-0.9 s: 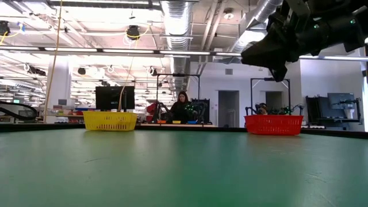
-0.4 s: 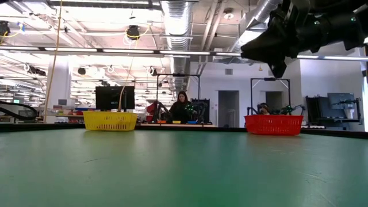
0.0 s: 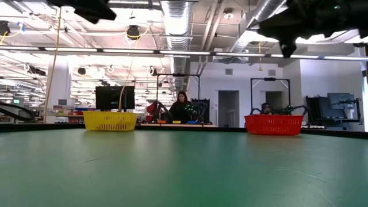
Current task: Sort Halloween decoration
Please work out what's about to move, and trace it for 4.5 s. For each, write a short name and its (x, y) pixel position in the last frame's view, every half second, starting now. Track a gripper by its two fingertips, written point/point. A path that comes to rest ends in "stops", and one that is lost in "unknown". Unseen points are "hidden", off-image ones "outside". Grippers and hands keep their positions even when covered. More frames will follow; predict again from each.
robot's left gripper: (111, 15)/(101, 9) (88, 30)/(82, 23) (83, 48)/(77, 42) (76, 44)/(67, 37) (76, 46)/(65, 40) (81, 52)/(72, 47) stops
robot's right gripper: (257, 26)/(254, 32) (274, 39)/(272, 44) (281, 72)/(280, 76) (283, 66)/(282, 70) stops

